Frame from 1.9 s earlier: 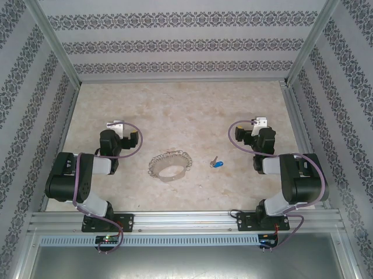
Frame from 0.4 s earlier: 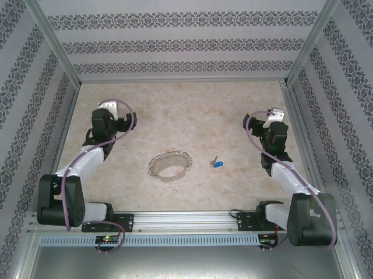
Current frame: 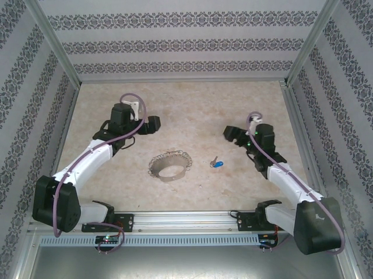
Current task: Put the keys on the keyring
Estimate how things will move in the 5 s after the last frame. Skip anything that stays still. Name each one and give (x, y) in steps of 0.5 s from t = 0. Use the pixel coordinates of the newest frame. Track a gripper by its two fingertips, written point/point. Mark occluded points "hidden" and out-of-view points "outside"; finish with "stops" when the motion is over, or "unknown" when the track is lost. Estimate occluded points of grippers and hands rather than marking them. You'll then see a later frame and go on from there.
robot's left gripper: (139, 121)/(157, 120) (143, 131)/(161, 127) (143, 129)/(161, 125) (142, 128)/(161, 124) (146, 131)/(164, 129) (157, 139)/(174, 138) (162, 154)/(178, 147) (169, 160)/(177, 152) (179, 163)/(182, 159) (180, 164)/(183, 160) (182, 162)/(184, 159)
robot's right gripper: (227, 128)/(240, 131) (193, 156)/(202, 158) (186, 162)/(194, 164) (184, 157)/(186, 158) (179, 144)/(185, 146) (188, 145)/(201, 147) (195, 153)/(213, 154) (205, 142)/(222, 145) (198, 144)/(211, 145) stops

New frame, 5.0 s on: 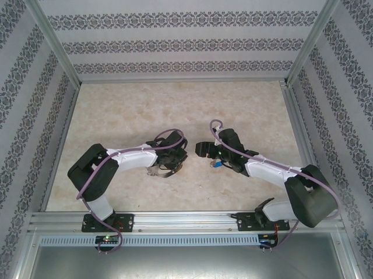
robot's left gripper: (182, 162)/(184, 159) (181, 161)/(184, 158) (181, 162)/(183, 159) (181, 162)/(182, 160) (180, 160)/(180, 159) (184, 153)/(184, 153) (182, 152)/(183, 152) stops
robot's right gripper: (197, 147)/(210, 147) (197, 147)/(210, 147) (197, 147)/(210, 147) (197, 145)/(210, 145) (195, 146)/(209, 146) (195, 148)/(211, 147) (196, 151)/(206, 147) (193, 154)/(199, 150) (186, 155)/(192, 151) (184, 154)/(189, 150) (184, 153)/(186, 151)

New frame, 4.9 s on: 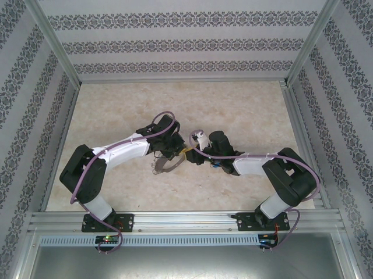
metal plate with keyrings: (170, 159) (169, 158) (176, 150) (181, 135) (177, 123) (185, 117) (185, 116) (186, 116) (186, 119) stops
robot's left gripper: (184, 150)/(184, 150) (182, 150)/(185, 147) (160, 131)/(173, 120) (157, 111)/(172, 110) (168, 102)/(174, 103) (177, 100)/(180, 101) (179, 100)/(182, 101) (183, 101)/(185, 102) (183, 98)/(184, 99) (183, 101)/(185, 102) (185, 101)/(185, 101)
robot's right gripper: (184, 153)/(187, 151) (184, 152)/(184, 152) (186, 141)/(186, 141) (185, 121)/(185, 121) (185, 107)/(185, 107) (187, 103)/(187, 103) stops

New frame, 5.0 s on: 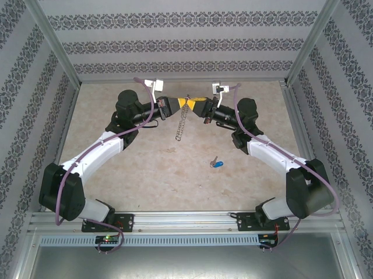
metal plate with keyrings: (183, 119) (184, 121) (184, 122) (188, 127) (187, 129) (188, 130) (187, 130) (189, 128) (193, 124) (195, 120) (196, 118)
robot's left gripper: (185, 101)/(185, 101) (184, 106)/(184, 106) (183, 105)/(183, 105) (186, 109)/(186, 110) (187, 113)/(187, 113) (188, 114)/(188, 114) (188, 113)/(188, 113) (185, 110)/(188, 114) (179, 101)/(183, 104) (184, 97)/(187, 99) (190, 100)/(192, 101)
robot's right gripper: (188, 102)/(188, 102) (200, 106)/(208, 104) (205, 115)/(209, 115) (194, 115)/(195, 113) (195, 114)/(195, 112) (192, 112)/(193, 110) (191, 113)/(191, 112) (192, 111)/(192, 111) (195, 105)/(195, 105) (199, 98)/(199, 98) (197, 97)/(197, 97)

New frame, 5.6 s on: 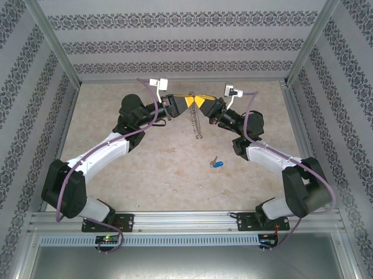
metal plate with keyrings: (196, 116) (196, 120) (196, 124) (196, 128) (189, 128) (182, 127) (187, 128) (183, 130) stops
robot's left gripper: (192, 98)/(193, 99) (193, 99)/(194, 99) (193, 103)/(193, 103) (193, 110)/(193, 111) (192, 114)/(192, 114) (182, 113)/(182, 114) stops
robot's right gripper: (196, 97)/(196, 97) (197, 98)/(197, 95) (210, 99)/(210, 97) (201, 108)/(201, 106) (209, 113)/(210, 112) (221, 135)/(230, 139) (214, 160)/(221, 160) (206, 161)/(215, 161) (206, 164)/(213, 163) (208, 164)/(214, 163) (212, 164)/(214, 164)

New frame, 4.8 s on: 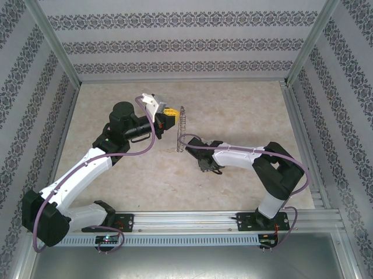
robot's right gripper: (210, 164)/(214, 163) (213, 164)/(214, 164) (211, 160)/(215, 160) (208, 165)/(218, 164) (209, 165)/(217, 164) (210, 164)/(213, 164) (212, 162)/(212, 162) (214, 153)/(215, 153) (218, 143)/(218, 143) (216, 146)/(216, 145) (214, 163)/(214, 163)

